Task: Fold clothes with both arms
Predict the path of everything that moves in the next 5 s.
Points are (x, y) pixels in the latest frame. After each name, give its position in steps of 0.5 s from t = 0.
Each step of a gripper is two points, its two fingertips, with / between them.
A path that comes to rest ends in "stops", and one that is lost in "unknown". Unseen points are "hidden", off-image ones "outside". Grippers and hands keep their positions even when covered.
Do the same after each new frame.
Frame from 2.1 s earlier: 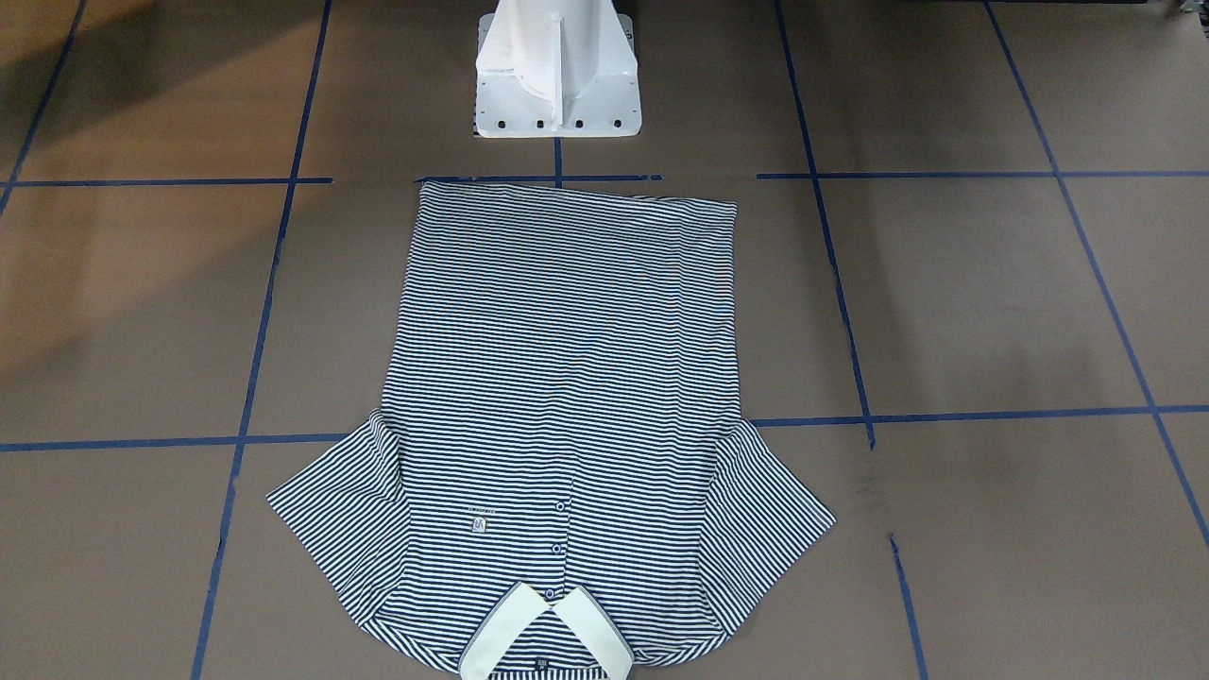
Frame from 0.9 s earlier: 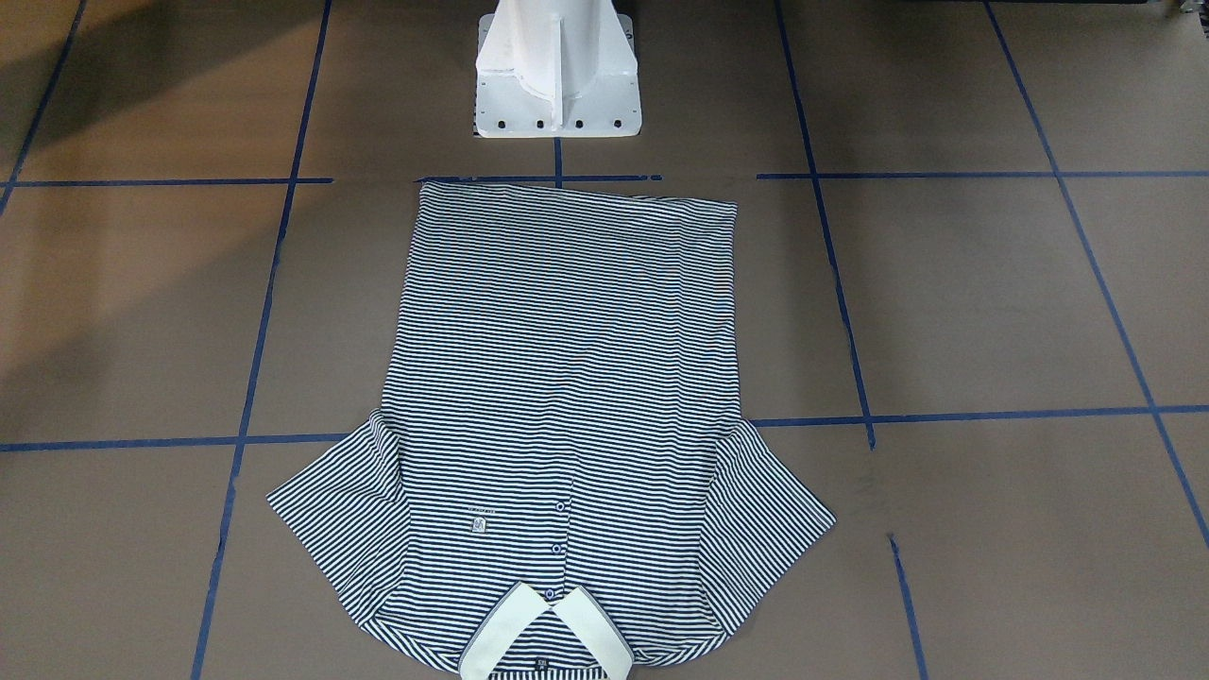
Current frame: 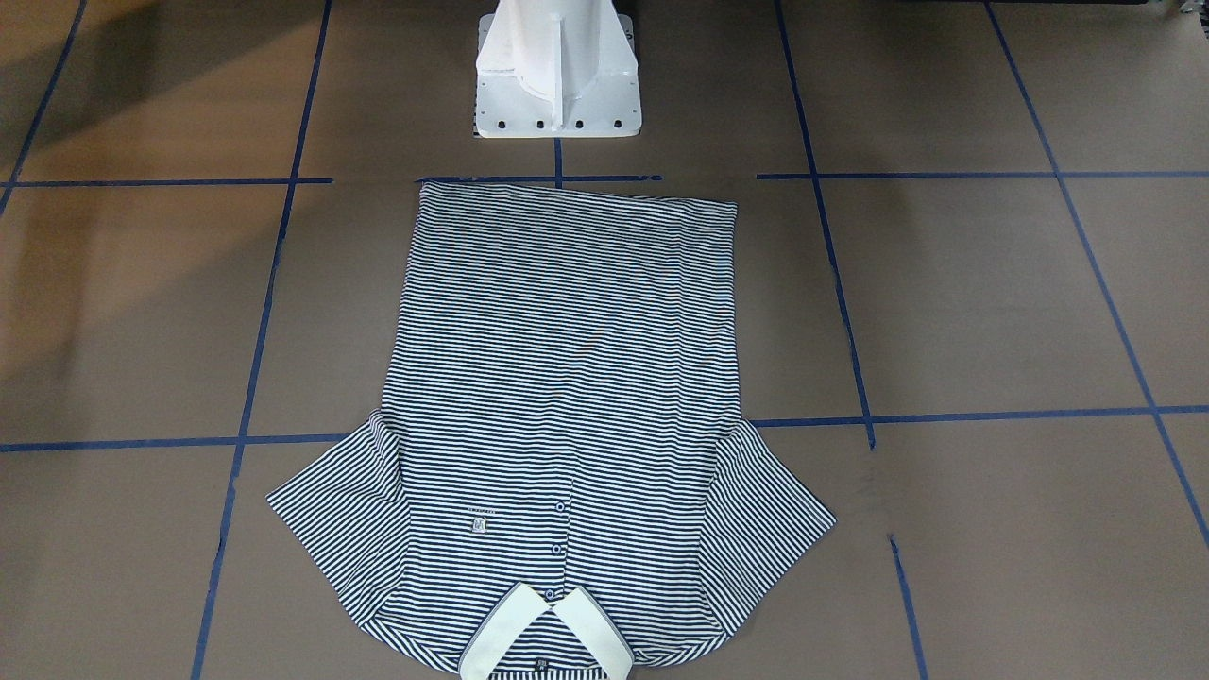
robot's left gripper: outside outside outside/(1207, 334) outside/(1196, 338) outside/(1185, 340) stops
robot's right gripper: outside (80, 492)/outside (245, 530)/(193, 521) (291, 524)/(248, 516) (305, 516)/(263, 509) (306, 513)/(264, 506) (305, 510)/(264, 502) (304, 509)/(266, 502) (291, 507)/(287, 507) (319, 496)/(317, 495) (428, 486)/(427, 485)

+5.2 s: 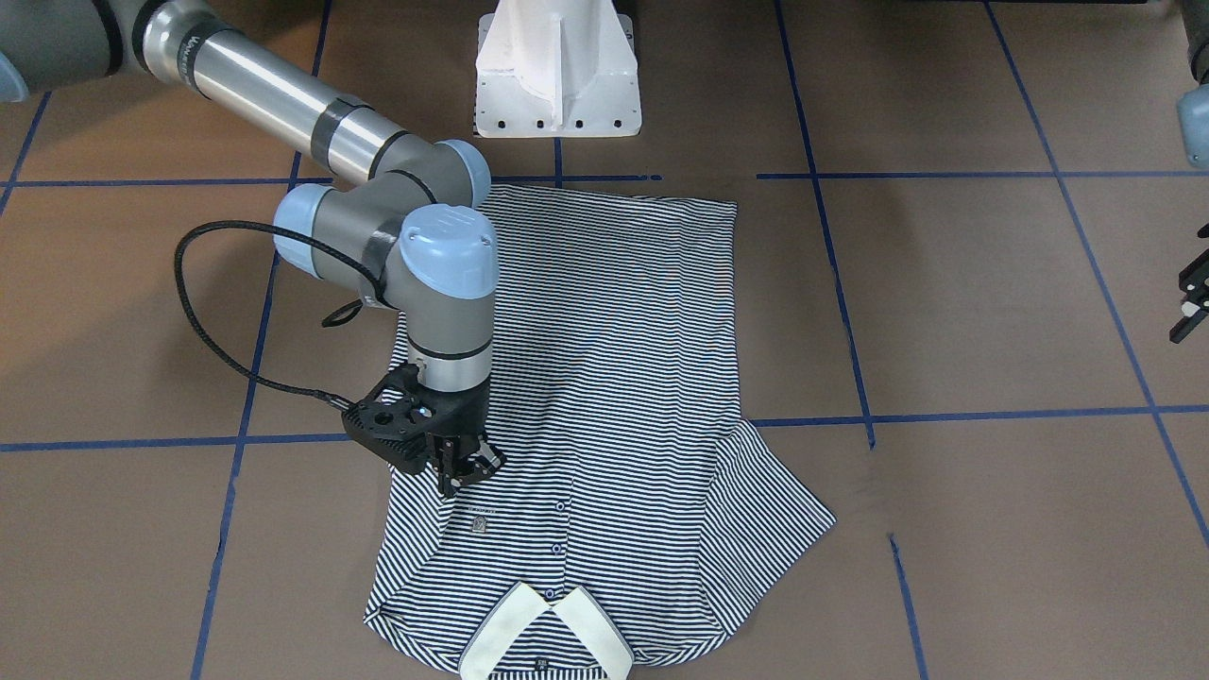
robot's left gripper: outside/(1178, 343) outside/(1178, 344) outside/(1139, 360) (983, 451)/(904, 408) (888, 497)/(834, 482) (850, 531)/(813, 527) (849, 537)/(814, 534) (843, 533)/(808, 530) (836, 528)/(803, 525) (827, 528)/(808, 526) (801, 524)/(800, 524)
robot's right gripper: (452, 491)/(450, 490) (492, 485)/(478, 478) (496, 495)/(428, 464) (353, 500)/(271, 484) (223, 490)/(142, 489) (209, 488)/(129, 488) stops

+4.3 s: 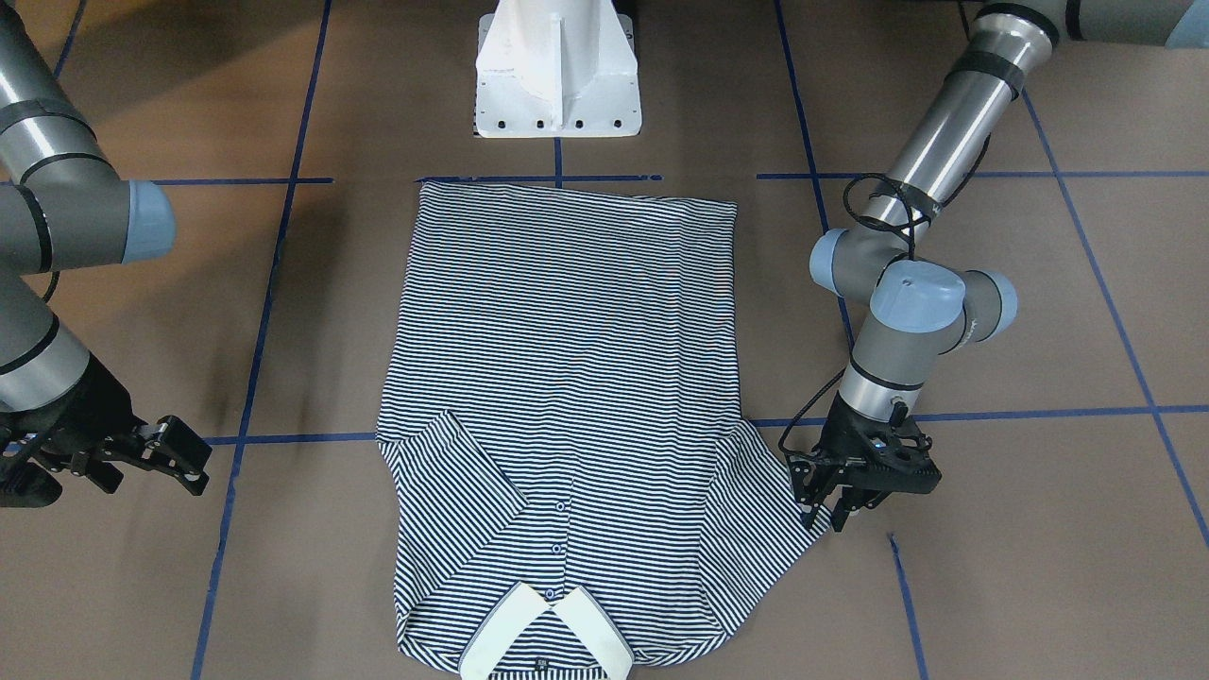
robot's left gripper: (833, 528)/(805, 525) (814, 527)/(813, 527) (753, 514)/(752, 514) (639, 484)/(639, 484) (623, 481)/(613, 480) (646, 461)/(581, 447) (698, 392)/(629, 370) (750, 301)/(686, 275) (778, 244)/(721, 230) (754, 221)/(722, 218) (749, 217)/(721, 215)
robot's right gripper: (202, 487)/(122, 485) (202, 487)/(122, 485) (201, 487)/(122, 485) (203, 487)/(123, 486) (206, 488)/(127, 486) (238, 465)/(162, 461) (340, 346)/(276, 343) (394, 226)/(339, 222) (415, 179)/(367, 171) stops

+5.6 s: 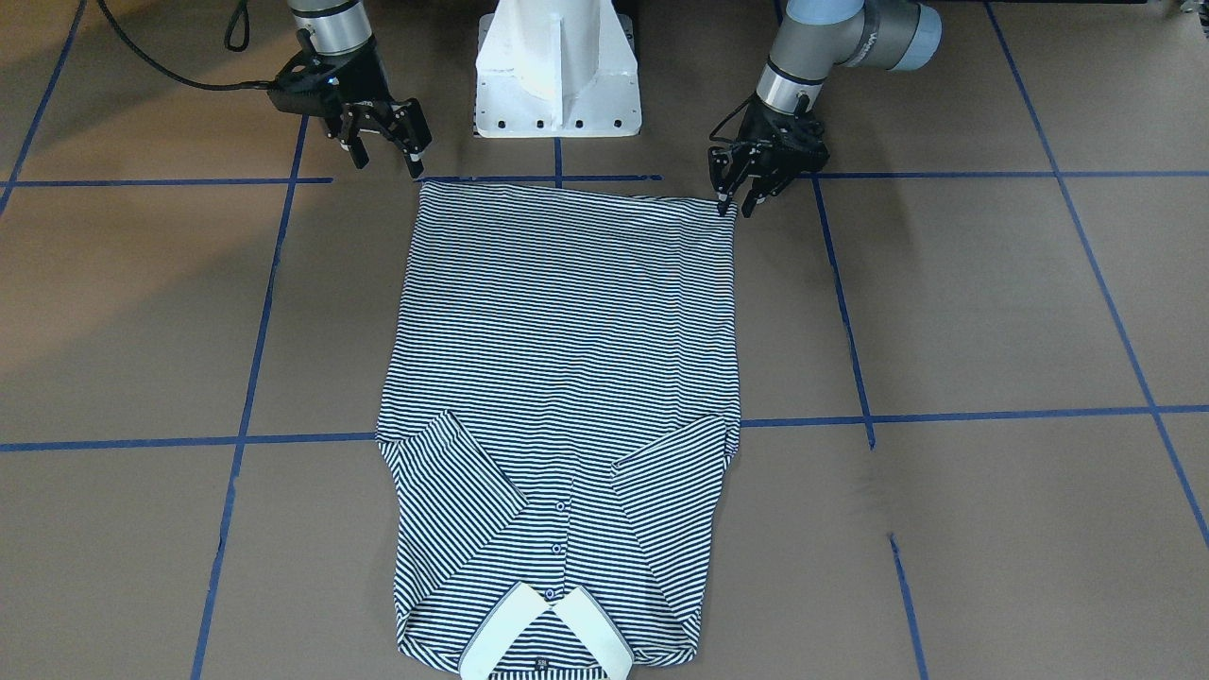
robot's left gripper: (743, 216)/(720, 214) (738, 216)/(724, 215) (738, 216)/(724, 215) (739, 216)/(724, 214) (740, 215)/(724, 214) (732, 214)/(727, 214) (725, 210)/(724, 210) (717, 198)/(716, 198) stops
robot's right gripper: (418, 175)/(367, 167) (417, 176)/(366, 167) (416, 177)/(365, 168) (415, 178)/(364, 169) (415, 178)/(364, 169) (414, 179)/(364, 170) (415, 180)/(365, 171) (417, 187)/(369, 178) (437, 210)/(395, 202) (439, 205)/(406, 198) (446, 196)/(424, 191)

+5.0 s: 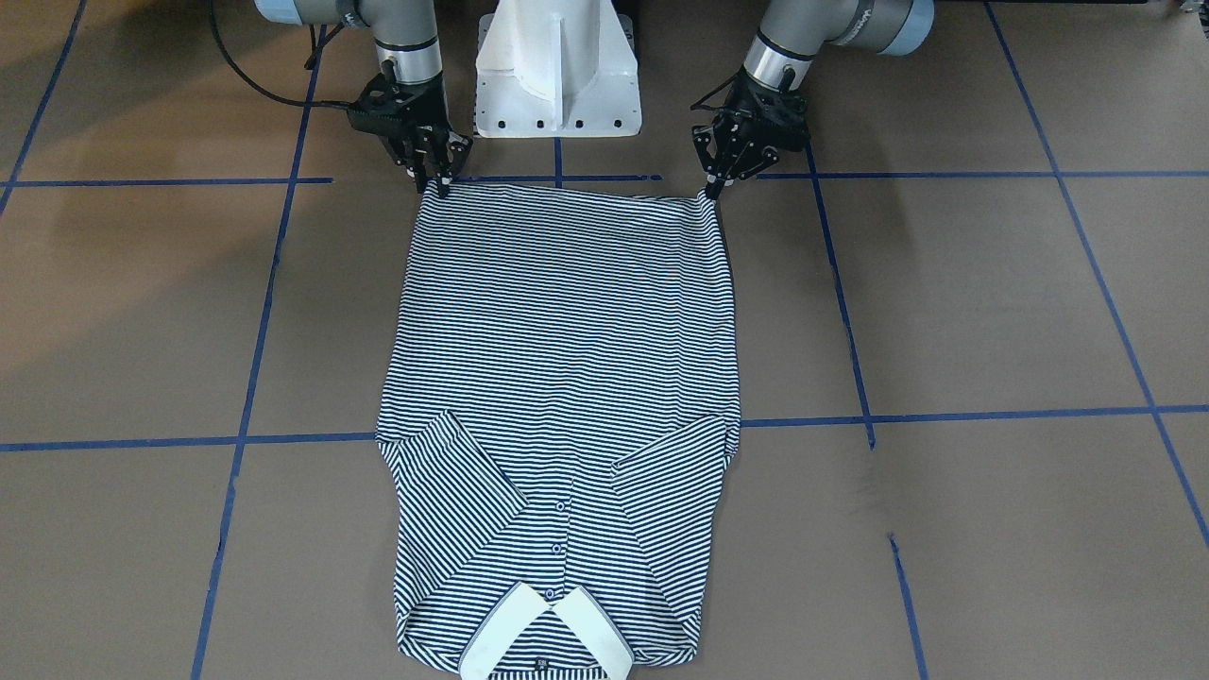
striped polo shirt: (559, 425) (553, 392) (546, 360) (542, 334) (542, 323) (541, 361) (540, 407) stops
robot's left gripper: (709, 198)/(709, 198) (708, 196)/(707, 196) (697, 166)/(696, 165) (698, 55)/(697, 54) (696, 108)/(696, 107) (708, 230)/(707, 230) (715, 360)/(714, 359) (727, 460)/(726, 460) (744, 477)/(743, 477) (778, 458)/(721, 438) (790, 418)/(718, 391)
robot's right gripper: (446, 196)/(425, 191) (437, 193)/(434, 192) (429, 149)/(427, 148) (399, 56)/(397, 56) (391, 80)/(389, 79) (346, 174)/(344, 174) (352, 337)/(350, 336) (342, 443)/(340, 443) (339, 461)/(331, 456) (350, 472)/(292, 453) (310, 477)/(228, 466)

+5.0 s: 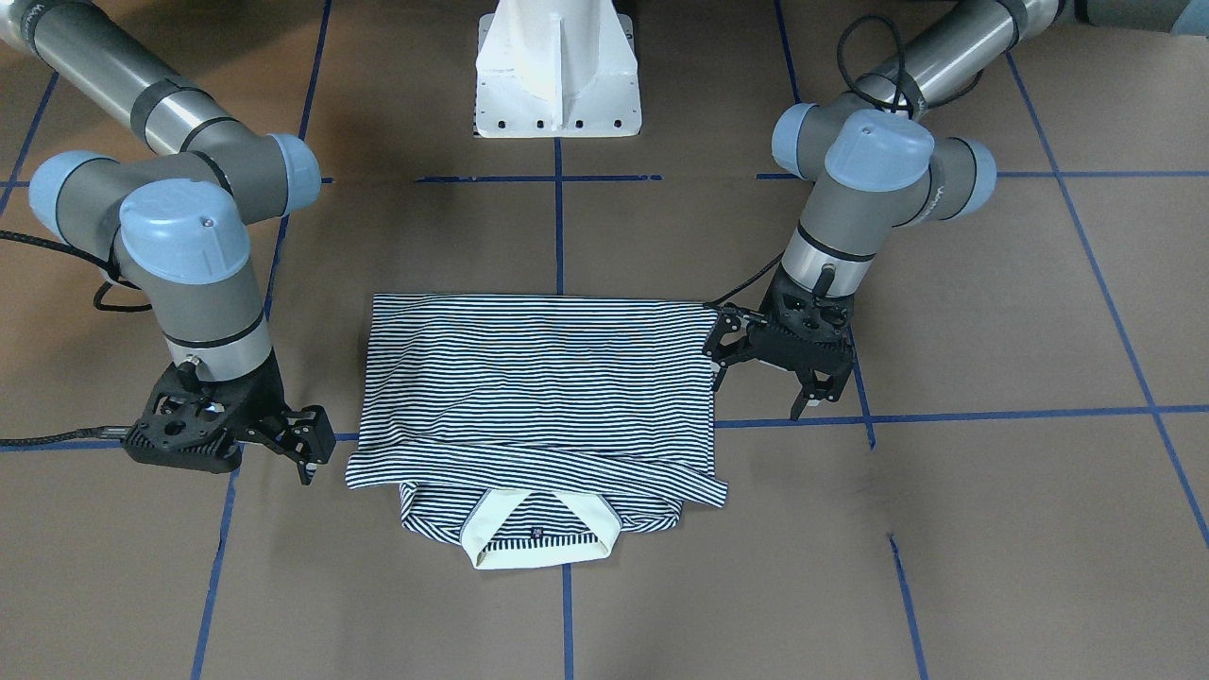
striped polo shirt: (540, 416) (540, 416) (540, 416) (540, 416) (540, 416) (554, 425) (603, 457) (651, 490) (684, 512) stops
robot's left gripper: (789, 417)/(718, 389) (771, 354)/(711, 337) (734, 328)/(706, 321) (722, 318)/(696, 311) (708, 312)/(703, 311) (737, 337)/(736, 337) (831, 460)/(830, 460) (870, 608)/(869, 608) (914, 622)/(876, 612) (920, 609)/(836, 582) (918, 604)/(834, 577)
robot's right gripper: (309, 477)/(227, 467) (290, 477)/(206, 470) (289, 477)/(206, 470) (288, 477)/(205, 469) (288, 477)/(204, 469) (287, 477)/(204, 469) (287, 477)/(204, 469) (287, 478)/(204, 469) (331, 472)/(258, 452) (463, 474)/(418, 448) (532, 439)/(496, 413)

